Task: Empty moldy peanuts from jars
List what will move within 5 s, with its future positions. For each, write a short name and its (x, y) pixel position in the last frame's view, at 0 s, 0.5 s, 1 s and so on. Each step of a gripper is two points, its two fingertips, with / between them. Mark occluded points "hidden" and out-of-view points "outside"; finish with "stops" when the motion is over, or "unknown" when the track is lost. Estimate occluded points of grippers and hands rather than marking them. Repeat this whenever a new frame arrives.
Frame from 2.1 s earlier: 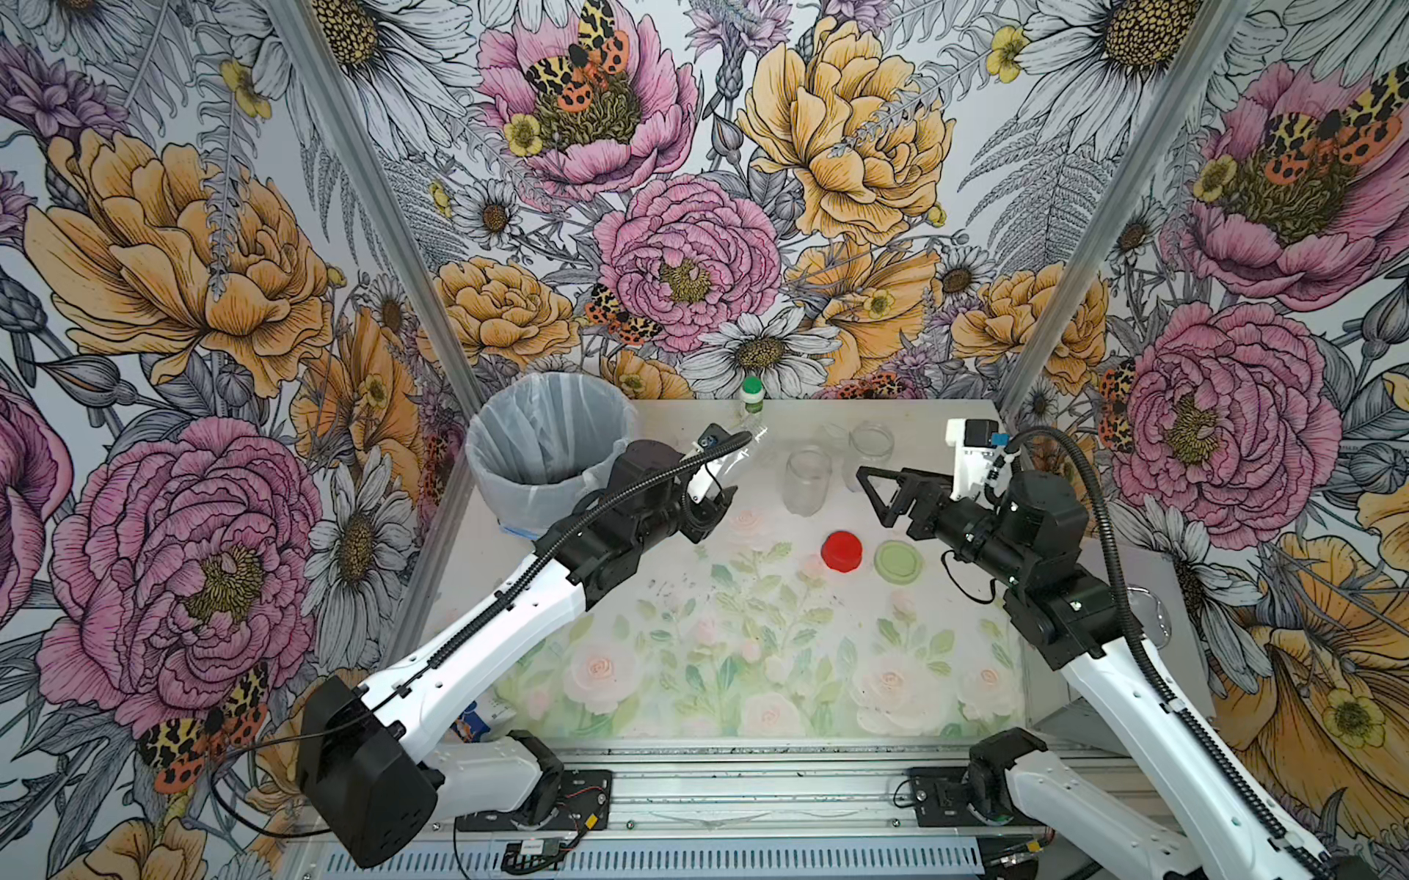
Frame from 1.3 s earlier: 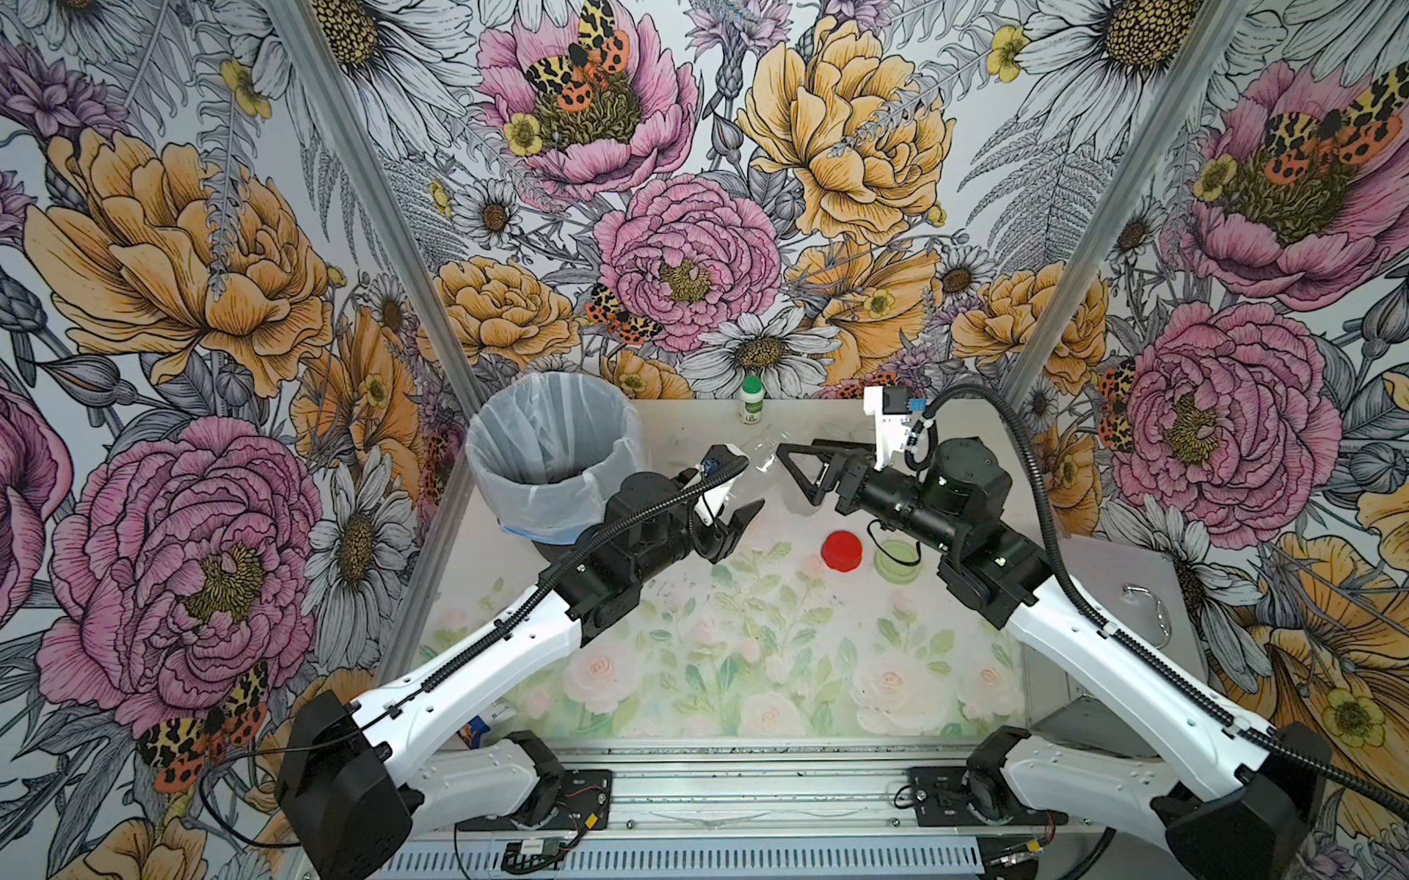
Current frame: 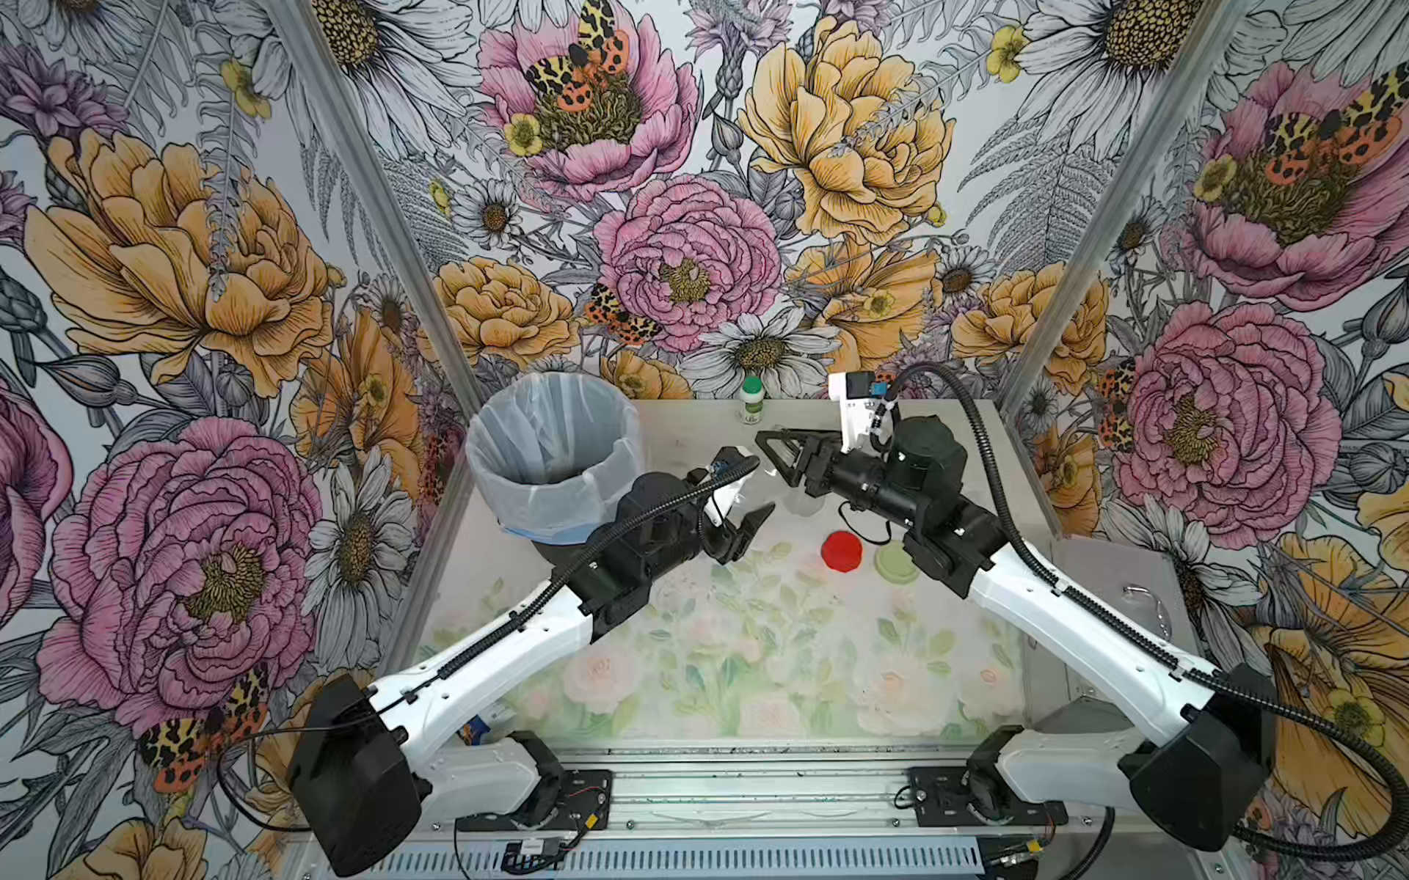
clear glass jar: (760, 471) (755, 495) (752, 505) (737, 483) (731, 477) (726, 475) (720, 469) (669, 435) (570, 359) (566, 403) (579, 405)
robot's left gripper: (741, 478)/(774, 510) (713, 500)/(757, 548) (683, 499)/(734, 540) (690, 477)/(737, 519) (701, 468)/(746, 515) (705, 466)/(749, 511) (715, 465)/(745, 495) (669, 446)/(700, 476) (520, 388)/(561, 423) (493, 406)/(515, 446) (495, 396)/(507, 437)
robot's right gripper: (757, 437)/(777, 435) (740, 446)/(766, 438) (728, 468)/(753, 459) (730, 420)/(751, 413) (724, 428)/(742, 423) (719, 429)/(735, 424) (720, 425)/(737, 419) (723, 416)/(755, 409) (769, 385)/(803, 392) (772, 423)/(801, 429) (780, 423)/(808, 425)

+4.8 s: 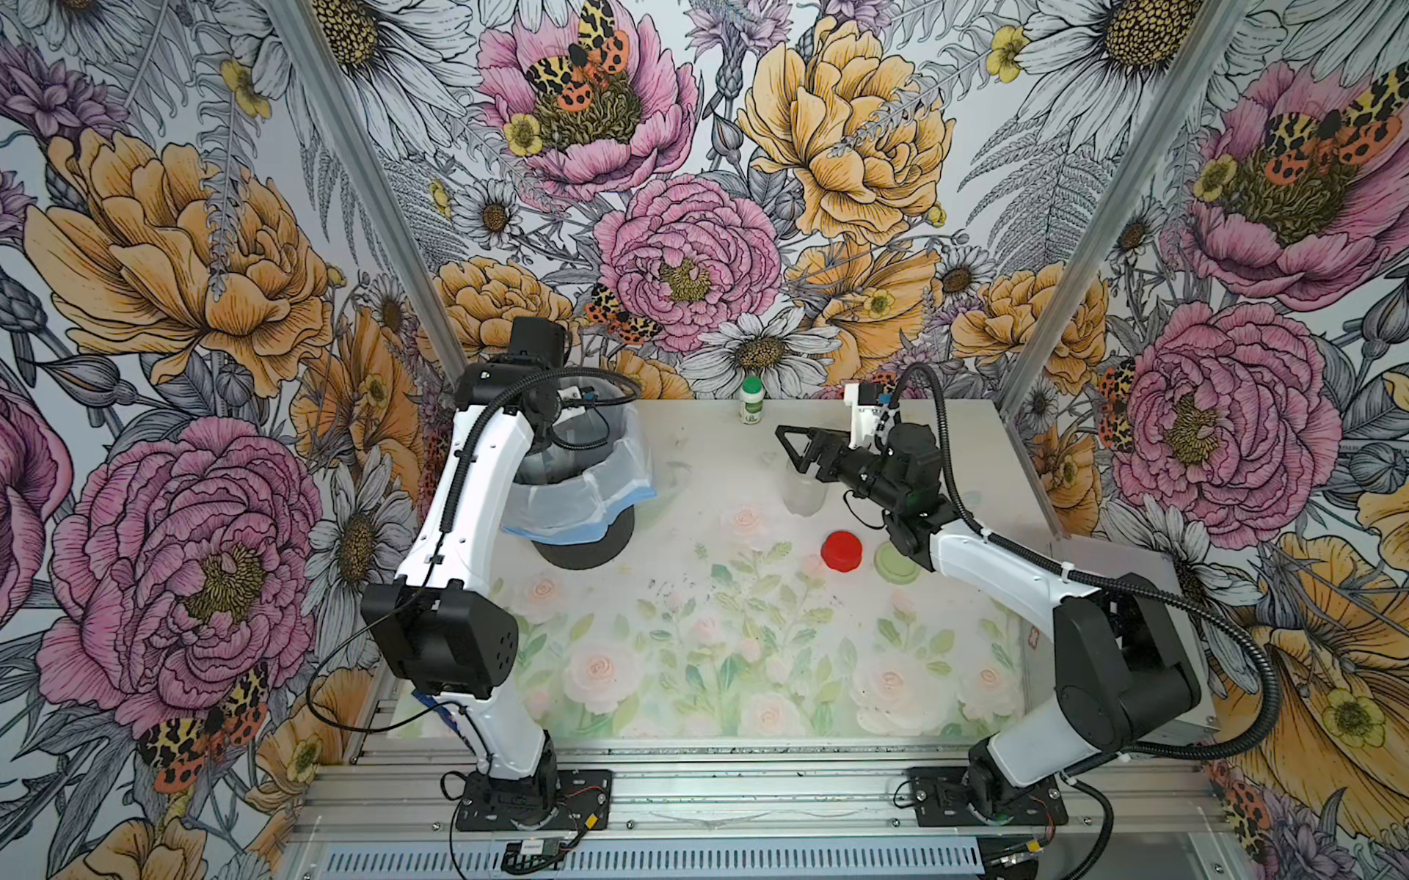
clear glass jar: (577, 409) (581, 398) (650, 376) (721, 405) (735, 418) (744, 427) (750, 460) (753, 495) (751, 513) stops
robot's left gripper: (495, 405)/(508, 445) (495, 388)/(513, 428) (623, 392)/(656, 419) (706, 422)/(736, 449) (718, 427)/(747, 454) (729, 429)/(757, 457) (725, 448)/(765, 492) (679, 489)/(726, 528) (646, 511)/(698, 541) (618, 514)/(675, 535) (586, 501)/(646, 514)
robot's right gripper: (779, 428)/(807, 431) (774, 420)/(800, 421) (774, 415)/(794, 416) (773, 409)/(796, 412) (754, 387)/(780, 389) (748, 386)/(767, 387) (748, 412)/(766, 409) (733, 468)/(753, 458) (725, 490)/(745, 478) (731, 523)/(772, 499) (743, 507)/(789, 479)

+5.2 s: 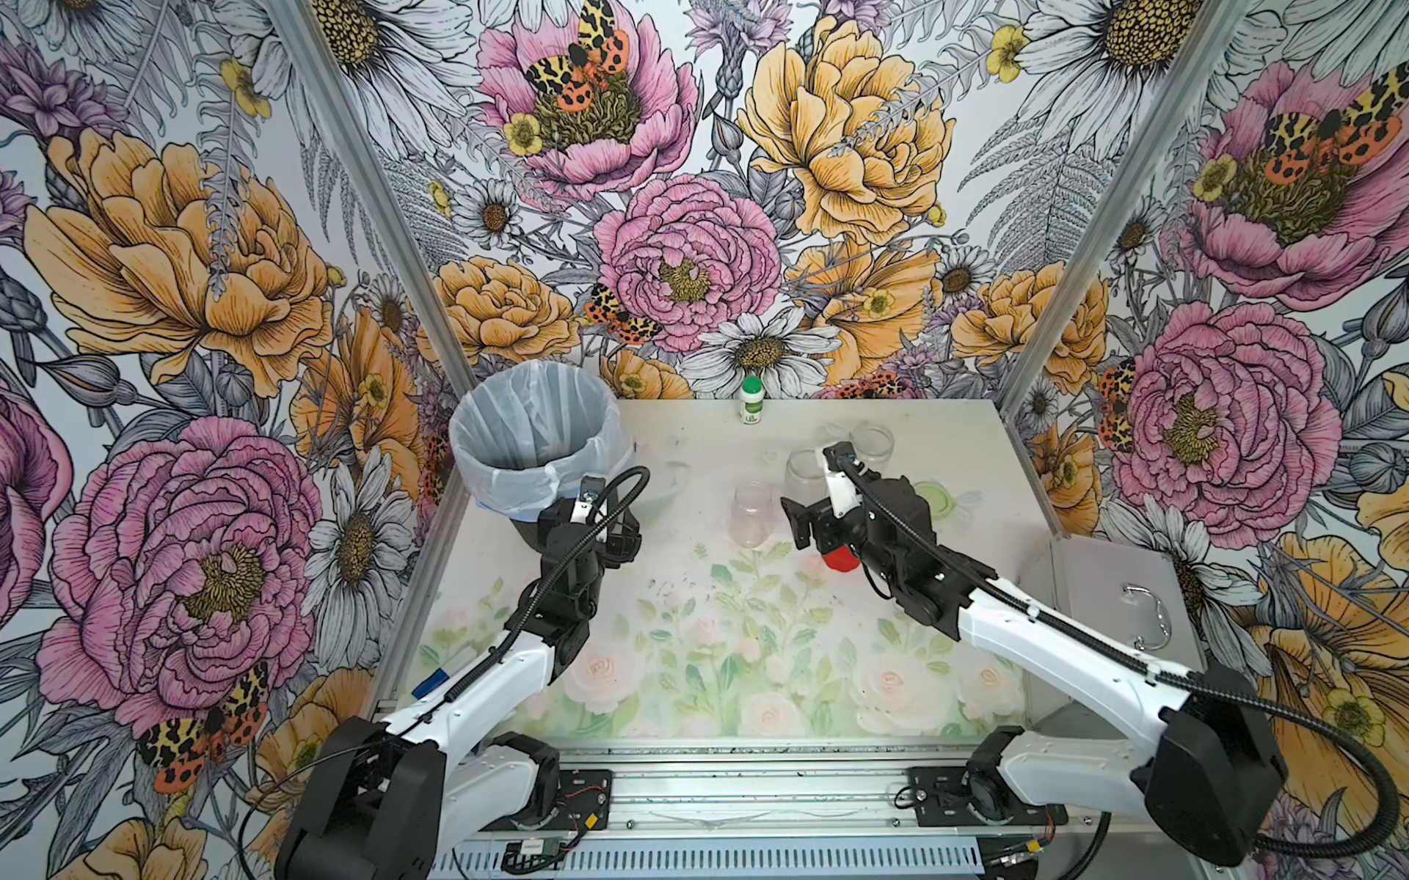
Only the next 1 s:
robot's left gripper: (564, 501)/(624, 509) (516, 509)/(576, 504) (525, 518)/(583, 512)
robot's right gripper: (784, 499)/(839, 476) (910, 523)/(974, 531) (923, 531)/(984, 539)

